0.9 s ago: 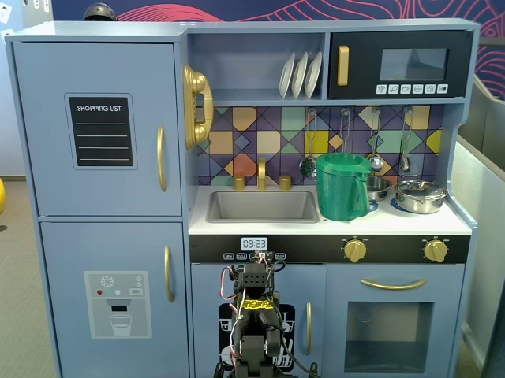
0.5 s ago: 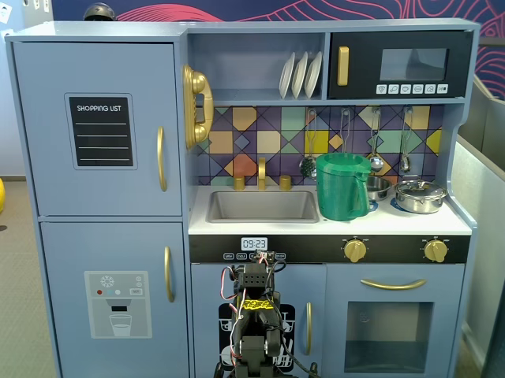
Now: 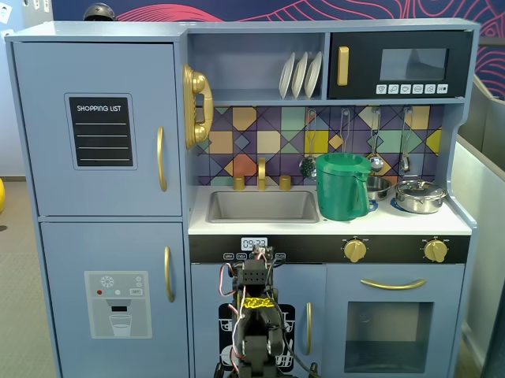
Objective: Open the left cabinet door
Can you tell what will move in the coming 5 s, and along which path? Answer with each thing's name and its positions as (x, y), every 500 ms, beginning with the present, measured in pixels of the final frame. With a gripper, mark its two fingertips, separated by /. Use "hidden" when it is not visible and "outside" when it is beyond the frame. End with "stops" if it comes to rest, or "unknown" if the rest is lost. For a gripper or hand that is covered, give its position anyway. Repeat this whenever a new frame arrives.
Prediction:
blue cabinet door with shopping list: (102, 130) (102, 130) (102, 130) (102, 130) (102, 130) (97, 133) (93, 137) (91, 137) (91, 138) (91, 138) (82, 141)
black robot gripper: (252, 262)/(260, 261) (223, 240)/(232, 238) (187, 205)/(200, 206) (159, 182)/(179, 178) (146, 171)/(167, 163) (127, 180)/(145, 169) (119, 190)/(136, 175) (141, 183)/(159, 170) (155, 183)/(171, 174) (165, 187)/(175, 183) (139, 193)/(151, 172)

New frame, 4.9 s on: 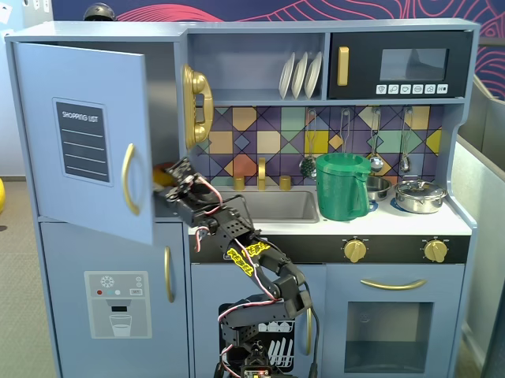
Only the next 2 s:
blue cabinet door with shopping list: (87, 139) (62, 146) stops
black robot gripper: (150, 191)/(162, 170) (96, 198)/(109, 181) (167, 198)/(180, 195) (213, 214)/(224, 212) (249, 227)/(259, 225)

